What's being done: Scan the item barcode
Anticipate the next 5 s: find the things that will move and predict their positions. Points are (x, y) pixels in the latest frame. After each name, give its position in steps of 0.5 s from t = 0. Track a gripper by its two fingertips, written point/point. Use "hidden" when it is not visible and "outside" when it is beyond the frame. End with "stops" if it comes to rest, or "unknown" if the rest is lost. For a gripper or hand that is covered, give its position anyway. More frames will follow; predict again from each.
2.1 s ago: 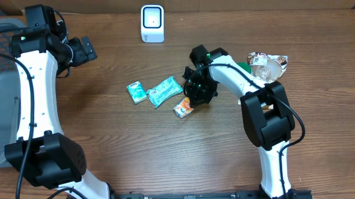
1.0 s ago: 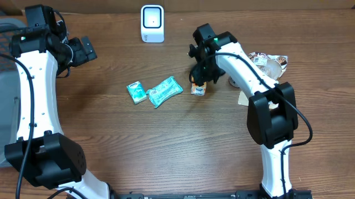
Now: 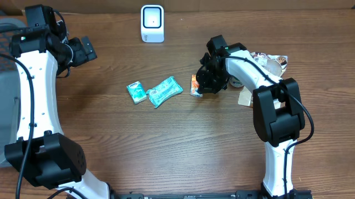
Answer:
orange tissue pack: (197, 85) (186, 72) (187, 72) (188, 75) (188, 72) (200, 3) hidden hidden (154, 22) (168, 27) (204, 40)
robot's right gripper: (202, 91)/(202, 91) (190, 81)/(190, 81) (191, 81)/(191, 81) (192, 84)/(192, 84) (192, 79)/(193, 79) (206, 11)/(206, 11) (178, 1)/(178, 1) (163, 13)/(163, 13) (162, 22)/(162, 21) (166, 19)/(166, 19) (205, 39)/(205, 39)

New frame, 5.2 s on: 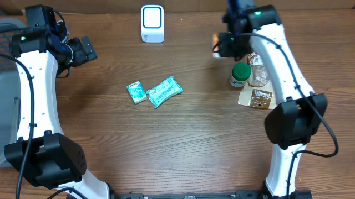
orange tissue pack: (219, 45) (260, 61) (264, 75) stops
long teal wipes packet: (164, 92) (164, 92) (164, 92) (164, 92) (164, 92) (164, 92) (164, 89) (174, 46) (167, 32) (160, 19) (155, 9)
robot's right gripper: (225, 55)/(225, 55) (267, 65)/(267, 65) (255, 69)/(267, 73) (185, 63)/(198, 61) (174, 84)/(184, 83) (173, 86)/(179, 87) (174, 82)/(174, 82) (185, 45)/(185, 45) (181, 29)/(182, 29) outside (165, 6)/(165, 6)

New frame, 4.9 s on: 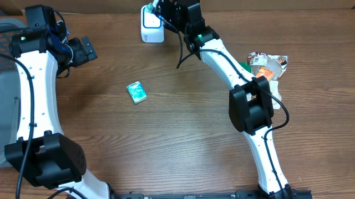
orange tissue pack: (263, 77) (263, 77) (263, 77) (263, 77) (263, 77) (263, 78) (261, 79) (256, 77) stops
long teal wipes packet: (155, 8) (155, 11) (154, 11) (157, 16) (187, 28) (248, 64) (244, 79) (234, 97) (232, 100) stops
robot's right gripper: (165, 6)/(165, 6) (163, 5)/(163, 5) (163, 2)/(163, 2) (162, 15)/(162, 15) (209, 33)/(209, 33) (258, 65)/(258, 65) (256, 71)/(259, 71) (252, 58)/(260, 58) (185, 42)/(194, 41) (145, 77)/(151, 76) (142, 88)/(148, 86)

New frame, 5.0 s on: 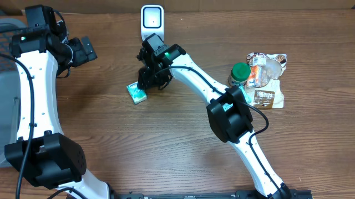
small teal tissue pack: (136, 92) (137, 92) (140, 90) (159, 45) (165, 36) (163, 7) hidden hidden (155, 3) (196, 5) (248, 27)
robot's right gripper: (142, 88)/(148, 86) (141, 93)/(146, 92) (147, 90)/(148, 90) (165, 49)/(165, 49) (171, 42)/(171, 42) (169, 9)/(169, 9) (160, 13)/(160, 13) (163, 15)/(163, 15) (158, 13)/(158, 13) (207, 6)/(207, 6) (260, 39)/(260, 39)

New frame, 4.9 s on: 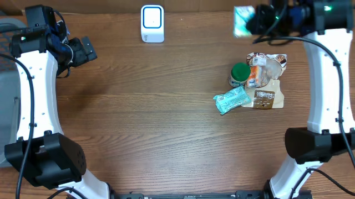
small teal tissue pack: (243, 22) (266, 49) (271, 75) (272, 80) stops
robot's left gripper: (68, 66)/(94, 53) (68, 66)/(94, 53) (68, 66)/(94, 53) (68, 66)/(94, 53) (68, 66)/(94, 53) (68, 66)/(94, 53) (68, 66)/(94, 54) (68, 66)/(94, 54) (68, 66)/(94, 54) (68, 66)/(94, 54) (56, 58)/(85, 46)
robot's right gripper: (251, 34)/(251, 34) (275, 56)/(275, 56) (266, 71)/(282, 75) (266, 62)/(296, 68) (278, 76)/(313, 82) (296, 69)/(338, 70) (273, 89)/(307, 89) (263, 106)/(293, 106) (259, 111)/(288, 111) stops

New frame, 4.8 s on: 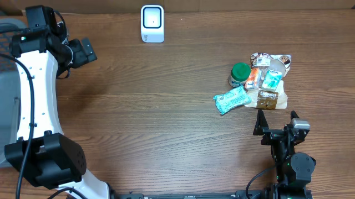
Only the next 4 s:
robot's left gripper: (66, 68)/(93, 55) (46, 53)/(82, 49) (64, 95)/(99, 93) (77, 115)/(109, 113) (77, 118)/(109, 116) stops

